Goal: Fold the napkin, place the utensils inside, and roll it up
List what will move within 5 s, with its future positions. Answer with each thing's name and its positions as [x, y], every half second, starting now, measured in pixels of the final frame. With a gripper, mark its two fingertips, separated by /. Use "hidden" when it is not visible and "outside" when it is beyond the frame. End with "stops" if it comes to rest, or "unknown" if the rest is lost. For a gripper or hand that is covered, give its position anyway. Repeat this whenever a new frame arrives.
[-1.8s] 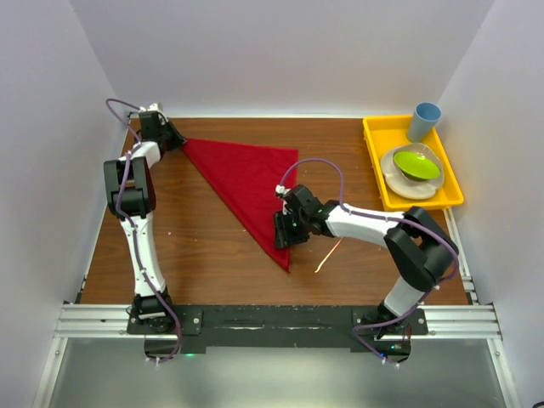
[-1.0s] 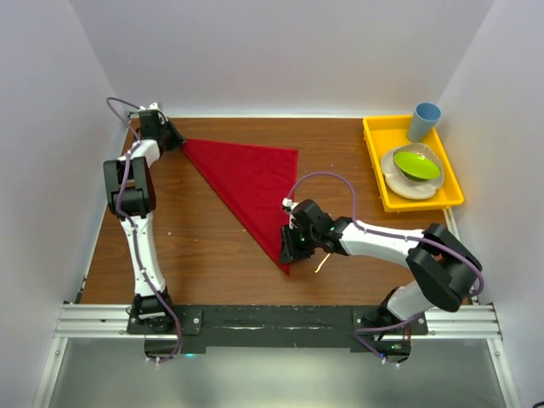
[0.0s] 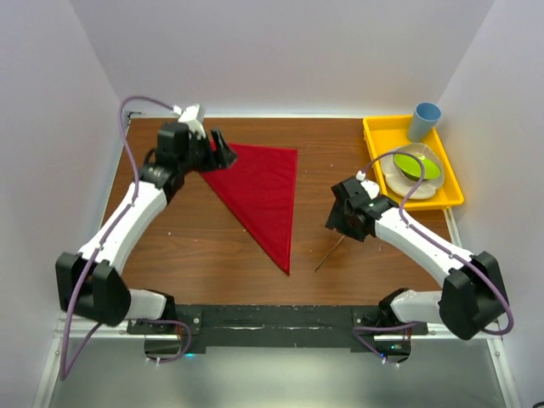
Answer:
copper fork: [335, 247] [336, 247] [330, 240] [285, 187] [241, 196] [230, 194] [225, 192] stops
robot's left gripper: [217, 158]/[235, 155] [202, 198]/[220, 196] [190, 202]/[210, 200] [183, 193]/[203, 190] [181, 200]/[201, 197] [179, 203]/[199, 200] [178, 203]/[199, 201] [176, 204]/[196, 201] [175, 206]/[195, 203] [173, 204]/[200, 198] [184, 173]/[201, 160]
robot's right gripper: [331, 227]/[349, 234] [327, 240]/[343, 246] [340, 241]/[340, 241] [288, 179]/[288, 179] [234, 194]/[234, 194] [222, 187]/[222, 187] [222, 190]/[222, 190] [222, 190]/[222, 189] [220, 187]/[222, 186] [222, 188]/[227, 185] [263, 193]/[275, 189]

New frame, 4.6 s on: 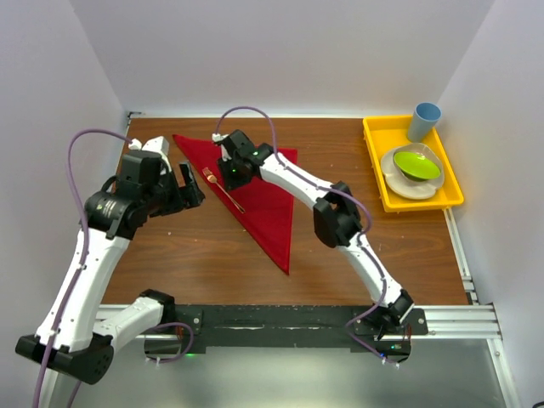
robot's left gripper: [175, 203]/[204, 196] [180, 168]/[196, 155] [174, 150]/[182, 143] [177, 141]/[182, 135] [180, 137]/[180, 137] [208, 136]/[208, 136] [229, 176]/[229, 176] [232, 184]/[232, 184] [227, 182]/[242, 175] [236, 175]/[239, 174] [239, 194]/[241, 193]
robot's right gripper: [226, 189]/[232, 186] [270, 197]/[282, 194] [300, 196]/[312, 194] [300, 195]/[313, 193] [301, 197]/[314, 195] [307, 204]/[320, 201] [308, 207]/[322, 205] [308, 208]/[322, 206] [298, 208]/[311, 206] [261, 193]/[272, 194] [257, 191]/[267, 193]

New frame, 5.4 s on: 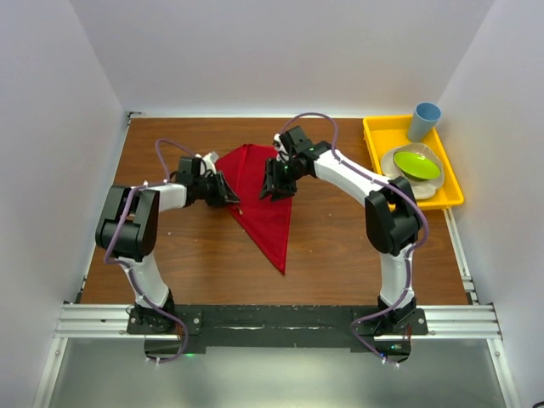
red cloth napkin: [258, 190] [258, 190] [258, 190] [258, 190] [258, 190] [260, 192] [259, 187] [255, 181] [253, 178] stops
robot's left gripper: [237, 201]/[239, 200] [249, 200]/[260, 202] [279, 252]/[287, 265] [284, 260]/[292, 273] [277, 260]/[285, 272] [281, 268]/[282, 271] [277, 243]/[277, 243] [246, 188]/[246, 188] [221, 176]/[222, 176] [212, 174]/[212, 174] [209, 170]/[211, 171]
robot's right gripper: [260, 198]/[270, 200] [289, 191]/[304, 193] [332, 204]/[351, 206] [336, 211]/[355, 213] [333, 212]/[351, 214] [330, 211]/[349, 214] [329, 213]/[348, 215] [325, 211]/[343, 214] [325, 213]/[343, 216] [325, 213]/[343, 216] [311, 209]/[327, 212]

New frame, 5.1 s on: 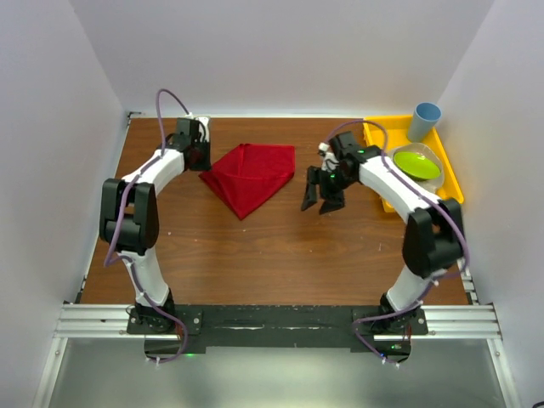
robot's left gripper: [207, 167]/[210, 167] [210, 158]/[214, 158] [213, 173]/[214, 173] [218, 169]/[221, 168] [254, 200]/[254, 200] [251, 197]/[252, 197] [218, 185]/[224, 183] [204, 191]/[214, 185] [204, 188]/[213, 181] [203, 188]/[212, 180] [188, 189]/[197, 180]
robot's right gripper: [302, 209]/[318, 213] [250, 181]/[261, 186] [230, 200]/[235, 203] [265, 175]/[271, 179] [277, 178]/[281, 180] [282, 179]/[288, 181] [257, 169]/[265, 171] [238, 183]/[257, 176] [233, 192]/[250, 179] [220, 210]/[233, 195] [218, 200]/[226, 191]

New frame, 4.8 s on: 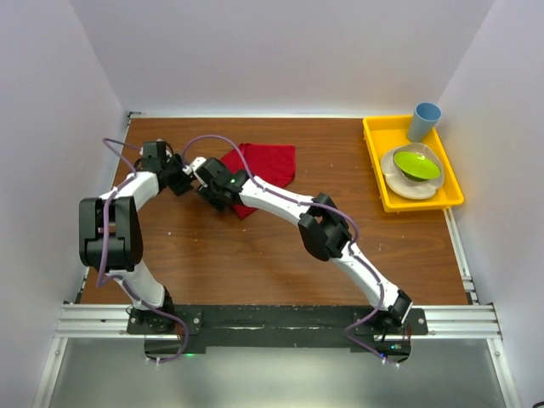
red cloth napkin: [251, 175] [251, 175] [251, 175] [251, 175] [251, 175] [251, 175] [251, 174] [251, 175] [251, 179] [254, 187] [256, 193]
robot's left gripper: [193, 186]/[201, 177] [182, 199]/[193, 187] [183, 198]/[193, 186] [178, 183]/[192, 168] [181, 183]/[192, 169] [182, 191]/[193, 176] [188, 194]/[199, 178] [208, 197]/[220, 181] [213, 190]/[219, 182] [216, 191]/[216, 191] [218, 199]/[218, 199]
robot's right gripper: [221, 202]/[230, 189] [217, 202]/[222, 195] [214, 203]/[225, 189] [221, 199]/[234, 183] [222, 200]/[232, 188] [223, 203]/[233, 190] [229, 195]/[230, 194] [228, 197]/[228, 197] [226, 202]/[227, 201] [225, 205]/[230, 202] [222, 215]/[233, 203]

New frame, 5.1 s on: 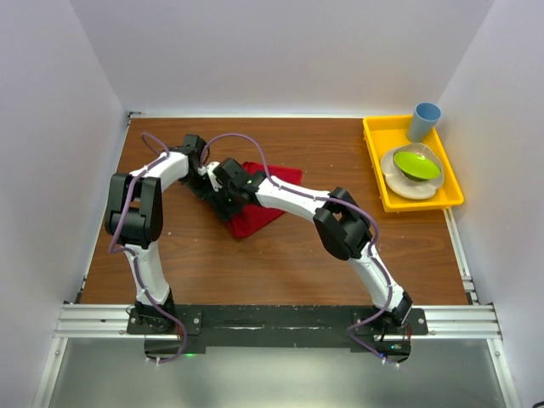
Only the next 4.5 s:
red cloth napkin: [257, 195] [258, 195] [259, 196] [260, 196] [262, 196] [264, 196] [266, 196] [266, 195] [268, 196] [271, 197]
robot's left gripper: [217, 200]/[217, 200] [217, 203]/[217, 203] [211, 204]/[220, 197] [212, 186]/[223, 178] [227, 194]/[229, 192] [235, 198]/[235, 198] [239, 200]/[239, 200] [240, 200]/[240, 200] [237, 201]/[240, 199] [227, 189]/[234, 184]
robot's right gripper: [220, 217]/[232, 205] [224, 216]/[229, 211] [230, 214]/[230, 214] [237, 215]/[237, 215] [238, 215]/[238, 215] [239, 216]/[239, 216] [238, 213]/[246, 213] [242, 221]/[256, 212] [249, 217]/[249, 217] [255, 217]/[255, 217]

